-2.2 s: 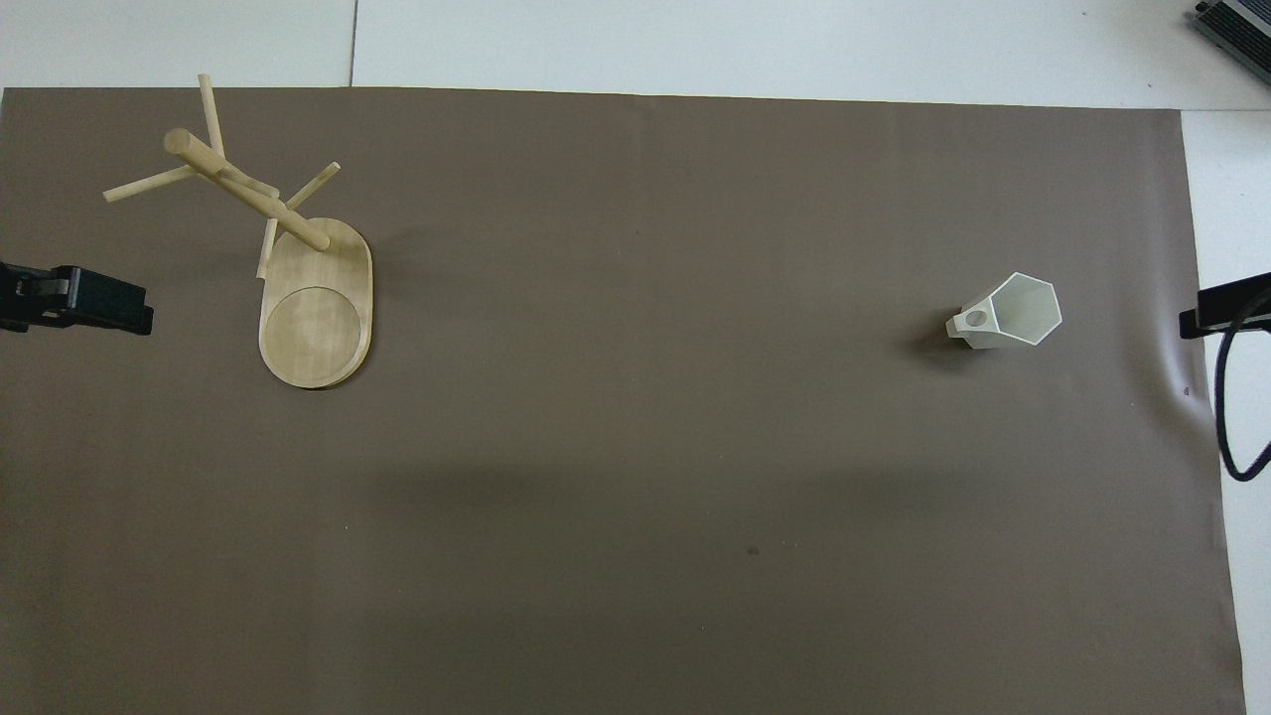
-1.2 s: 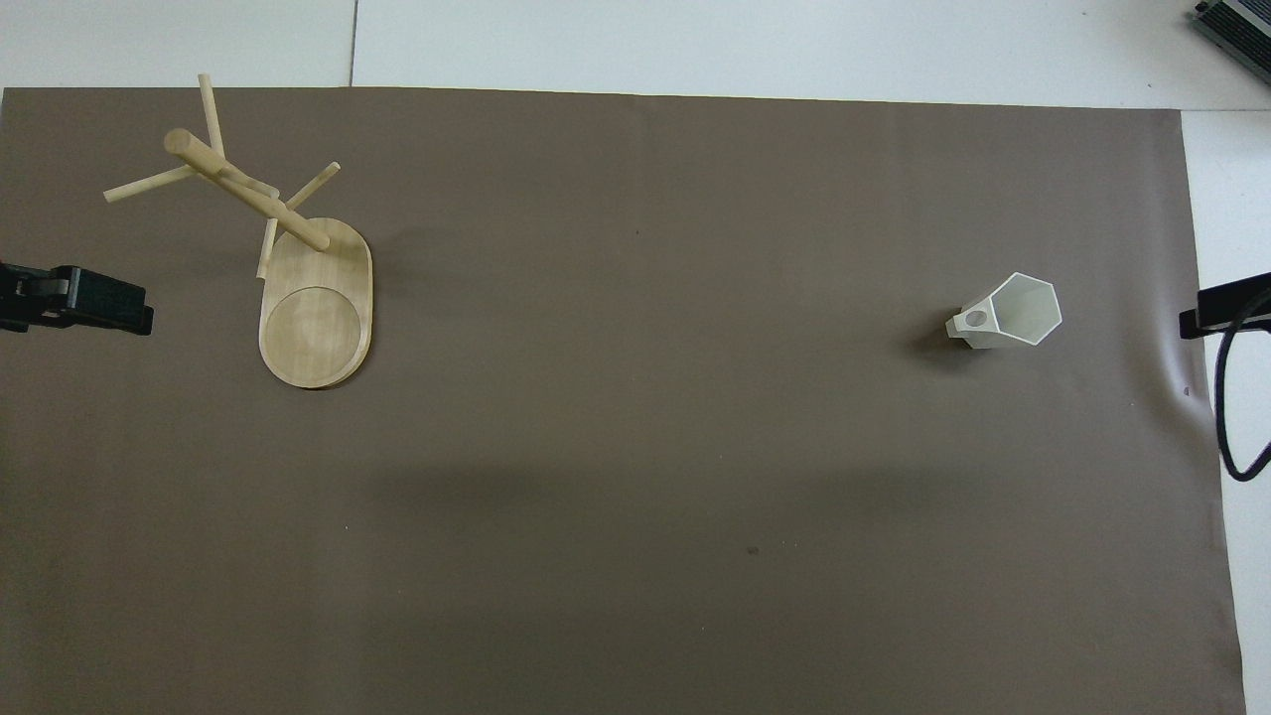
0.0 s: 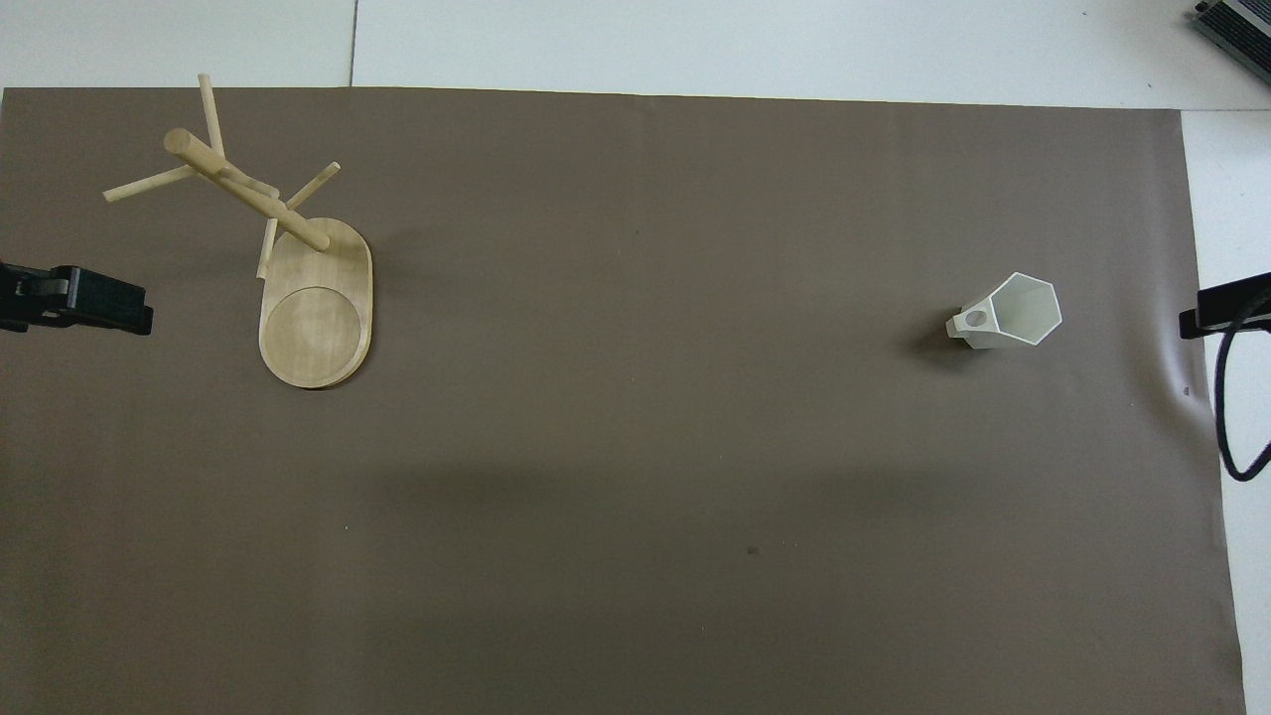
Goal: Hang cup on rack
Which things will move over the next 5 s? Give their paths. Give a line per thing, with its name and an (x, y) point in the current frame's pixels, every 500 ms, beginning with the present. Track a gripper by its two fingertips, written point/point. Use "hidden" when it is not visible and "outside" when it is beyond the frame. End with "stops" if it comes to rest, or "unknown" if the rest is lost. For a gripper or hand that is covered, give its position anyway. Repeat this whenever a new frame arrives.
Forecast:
robot's right gripper: outside/(1189, 326) outside/(1189, 326) outside/(1189, 317) (1262, 308)/(1164, 297) (1179, 298)/(1094, 289) (1139, 288)/(1060, 280) (1119, 289)/(1042, 281) (1102, 294)/(1027, 287) (1088, 300)/(1016, 294) stops

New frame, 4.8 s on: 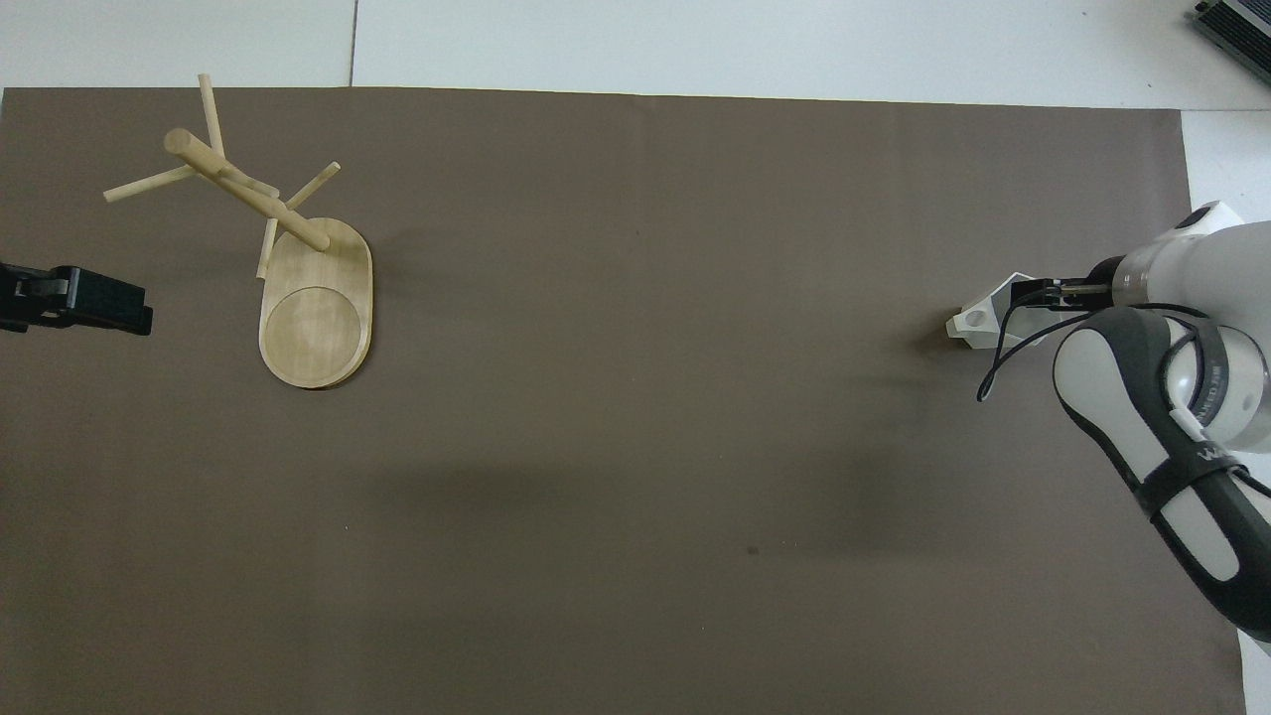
white faceted cup: (1007, 312) (1005, 312) (1005, 310) (1003, 302) (993, 301) (940, 294) (880, 284) (776, 282) (673, 262) (577, 275) (494, 293)
robot's left gripper: (142, 317)/(25, 315) (142, 317)/(25, 315) (142, 317)/(25, 315) (142, 317)/(25, 315) (142, 317)/(25, 315) (142, 317)/(25, 315) (145, 335)/(28, 335) (182, 388)/(71, 425) (251, 399)/(177, 490) (285, 318)/(268, 429) (332, 282)/(334, 388)
robot's right gripper: (1086, 301)/(1013, 298) (1063, 301)/(1018, 299) (1045, 302)/(1028, 301) (1035, 299)/(1031, 299) (1033, 302)/(1029, 302) (972, 292)/(969, 292) (918, 276)/(914, 276) (820, 277)/(816, 277) (728, 262)/(724, 261) (637, 279)/(633, 278) (547, 295)/(542, 294)

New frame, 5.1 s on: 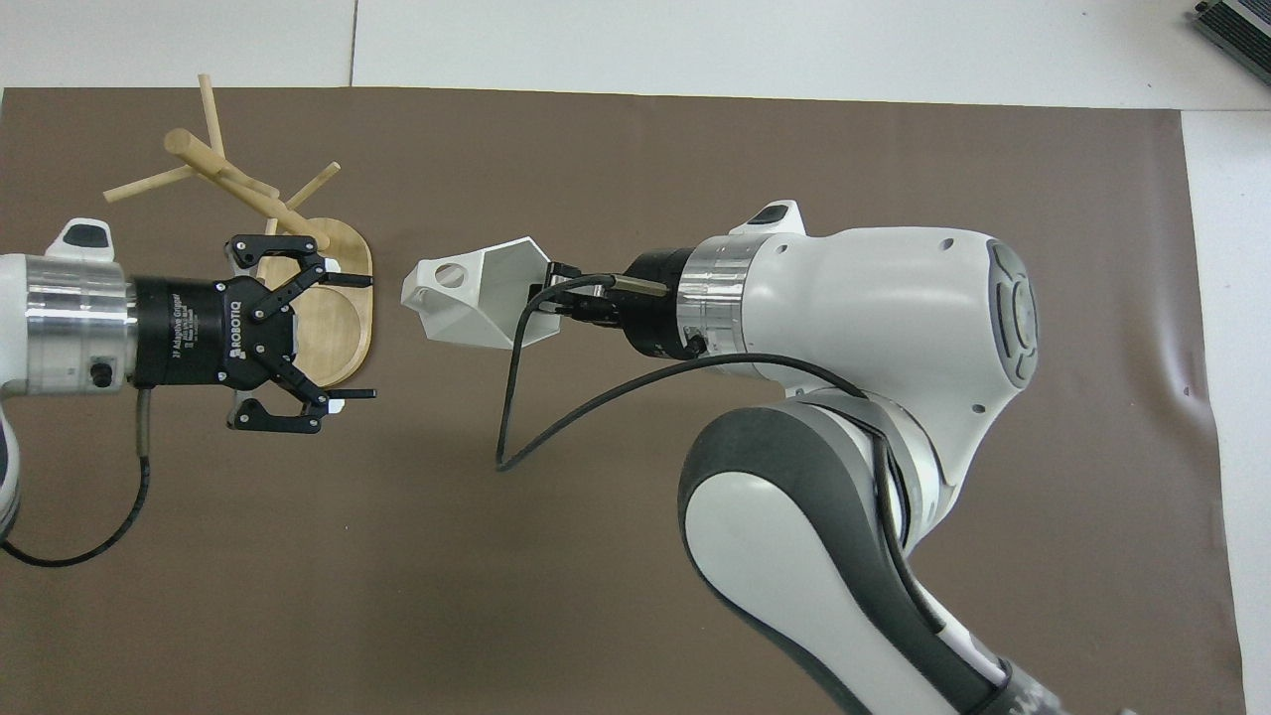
white faceted cup: (483, 296) (449, 305) (445, 310) (445, 310) (446, 308) (439, 305) (421, 293) (393, 278) (363, 256) (362, 245) (355, 232)
robot's left gripper: (351, 282)/(353, 385) (396, 269)/(404, 369) (421, 263)/(431, 362) (426, 262)/(436, 360) (438, 278)/(444, 350) (434, 278)/(440, 349) (409, 271)/(420, 340) (377, 284)/(397, 343) (339, 275)/(373, 320) (335, 271)/(376, 307) (335, 261)/(378, 294)
robot's right gripper: (540, 298)/(535, 296) (505, 310)/(501, 308) (503, 313)/(499, 312) (504, 313)/(500, 312) (505, 307)/(501, 306) (504, 310)/(496, 307) (521, 313)/(481, 301) (544, 317)/(470, 296) (566, 307)/(483, 285) (730, 242)/(649, 221) (912, 202)/(836, 195)

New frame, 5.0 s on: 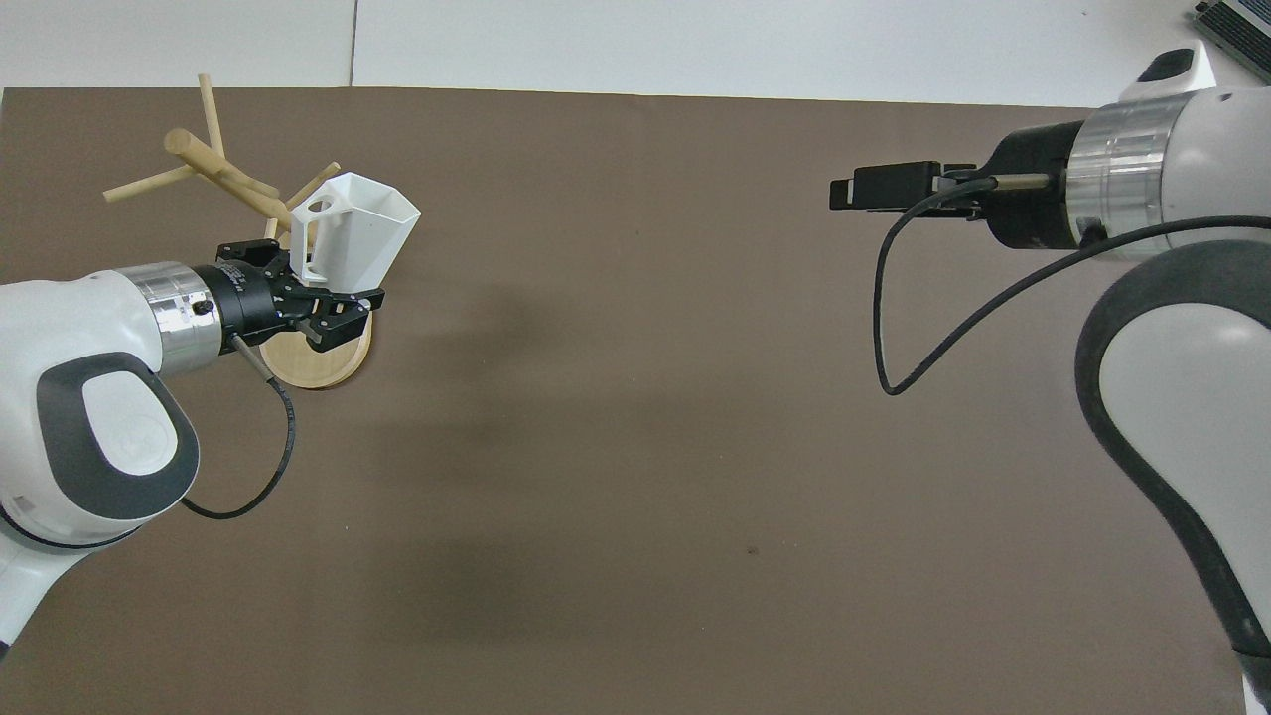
white faceted cup: (355, 232) (336, 216) (322, 201) (308, 191) (300, 186) (293, 183) (284, 181) (280, 183) (284, 197) stops
robot's left gripper: (335, 261)/(378, 294) (312, 244)/(359, 273) (307, 231)/(355, 259) (285, 220)/(335, 246) (282, 217)/(332, 242) (277, 215)/(328, 240) (271, 215)/(323, 235) (271, 217)/(322, 235) (249, 215)/(320, 238) (255, 231)/(322, 262) (210, 236)/(275, 278)
robot's right gripper: (912, 202)/(836, 195) (1021, 201)/(937, 206) (1131, 247)/(1042, 256) (1153, 308)/(1062, 308) (1168, 354)/(1072, 355) (1189, 371)/(1088, 372) (1206, 372)/(1104, 371) (1213, 372)/(1110, 371) (1220, 359)/(1118, 357) (1220, 359)/(1118, 356) (1227, 347)/(1124, 344)

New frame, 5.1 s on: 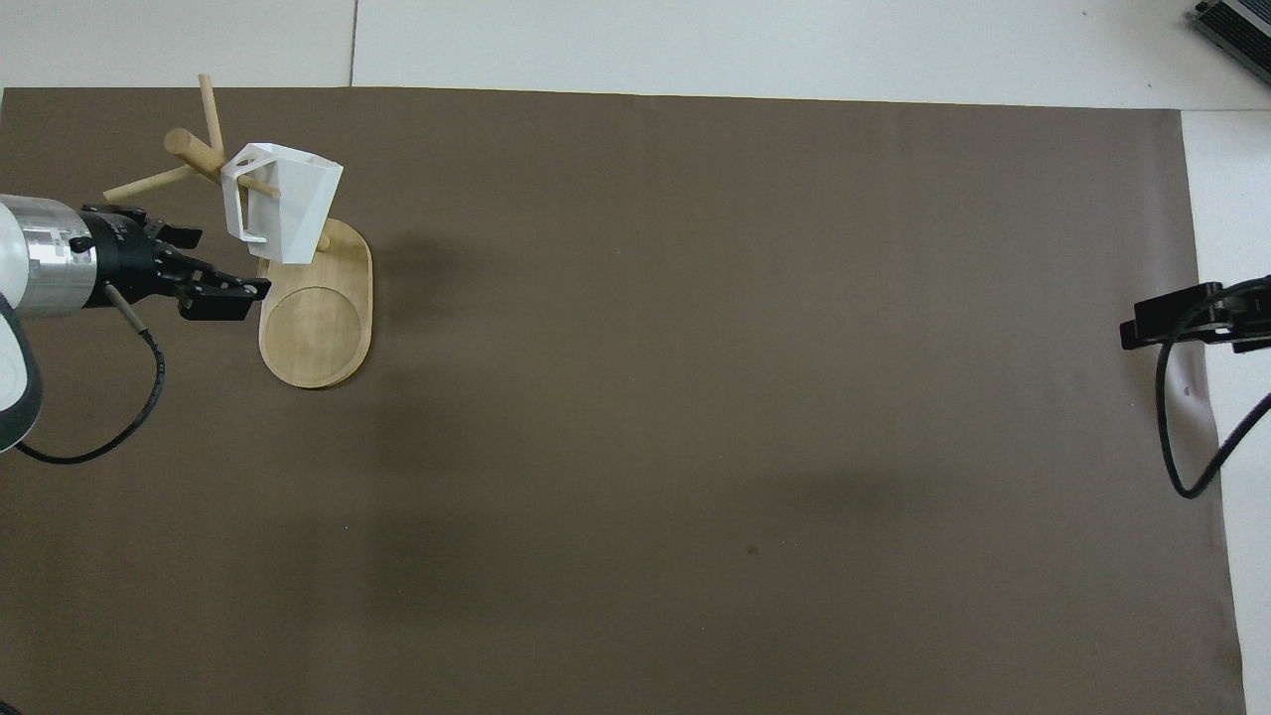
robot's left gripper: (202, 235)/(267, 281) (172, 259)/(223, 331) (162, 262)/(161, 361) (176, 280)/(114, 355) (166, 312)/(68, 347) (119, 350)/outside (121, 372)/outside (116, 360)/outside (133, 361)/(17, 359) (151, 359)/(37, 358) (150, 373)/(35, 369)
robot's right gripper: (1231, 341)/(1128, 338) (1248, 318)/(1144, 312) (1248, 313)/(1144, 308) (1246, 312)/(1142, 308) (1241, 311)/(1137, 308) (1250, 291)/(1145, 287) outside/(1177, 277) outside/(1171, 281) outside/(1165, 287) (1267, 299)/(1161, 299) outside/(1173, 312)

